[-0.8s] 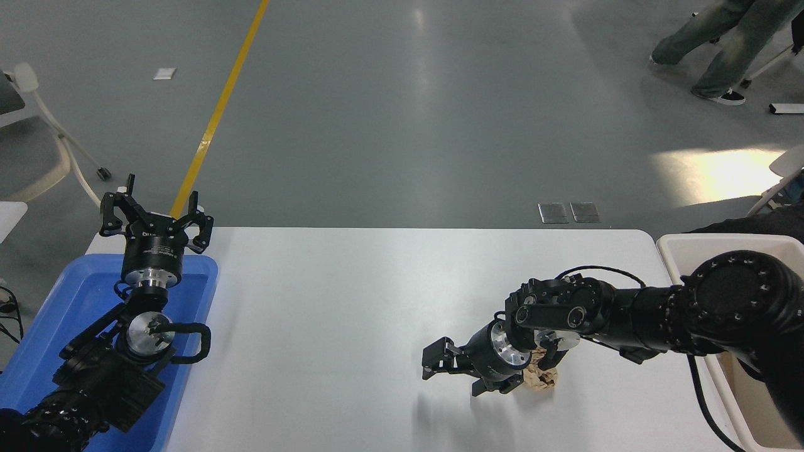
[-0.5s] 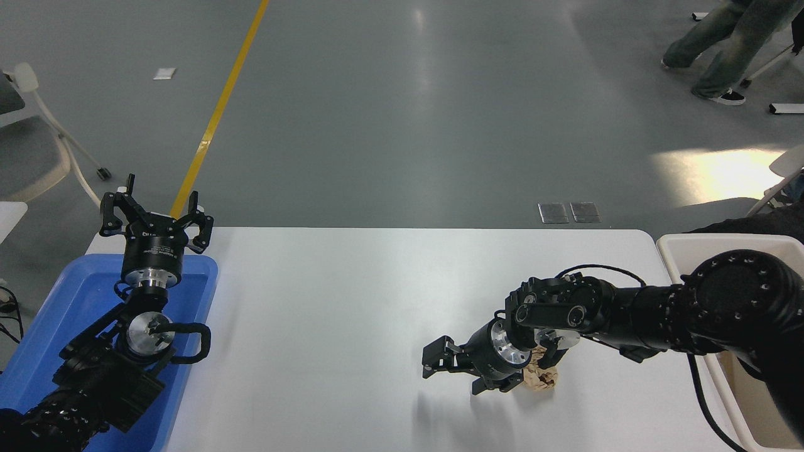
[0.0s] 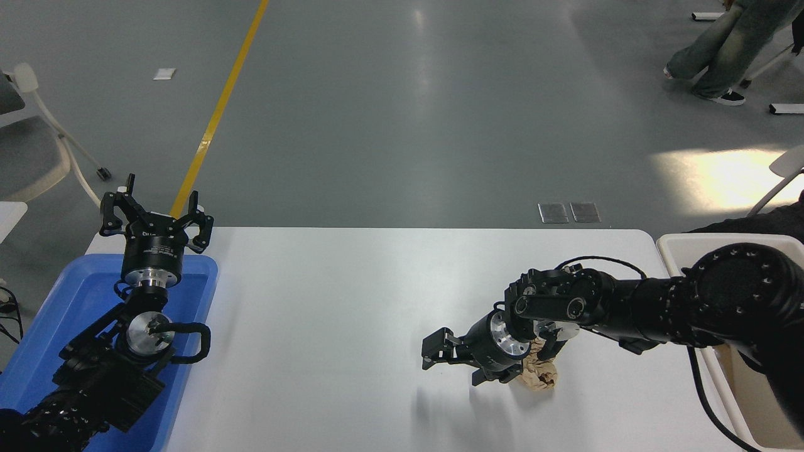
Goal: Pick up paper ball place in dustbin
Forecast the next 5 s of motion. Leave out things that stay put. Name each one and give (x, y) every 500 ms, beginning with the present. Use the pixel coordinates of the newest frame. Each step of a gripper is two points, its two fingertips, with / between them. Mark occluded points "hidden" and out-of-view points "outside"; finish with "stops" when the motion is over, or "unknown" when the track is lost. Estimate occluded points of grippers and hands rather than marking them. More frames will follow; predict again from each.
crumpled brown paper ball: (535, 364) (535, 364) (535, 364) (535, 364) (535, 364) (535, 364) (535, 364) (535, 364) (534, 367) (551, 333) (585, 284)
robot's right gripper: (429, 369)/(474, 384) (420, 294)/(472, 303) (468, 194)/(531, 195) (572, 198)/(640, 192) (629, 237)/(700, 220) (614, 270)/(681, 257) (560, 309)/(614, 304) (523, 351)/(572, 349) (523, 366)/(552, 366) (539, 359)/(539, 359) (596, 277)/(596, 277)

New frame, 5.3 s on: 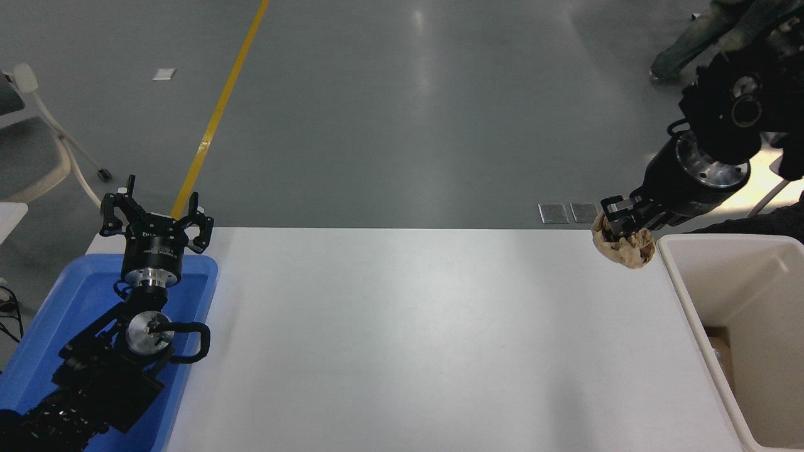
crumpled brown paper ball: (623, 239) (686, 212) (784, 198) hidden (773, 336) (752, 346) (725, 358) hidden hidden hidden hidden
robot's right gripper: (634, 228)/(634, 228) (676, 214)/(676, 214) outside outside (803, 321)/(803, 321) (741, 331)/(782, 374) (730, 329)/(769, 372) (719, 280)/(764, 316) (680, 237)/(726, 269) (636, 228)/(688, 251) (566, 259)/(630, 261)

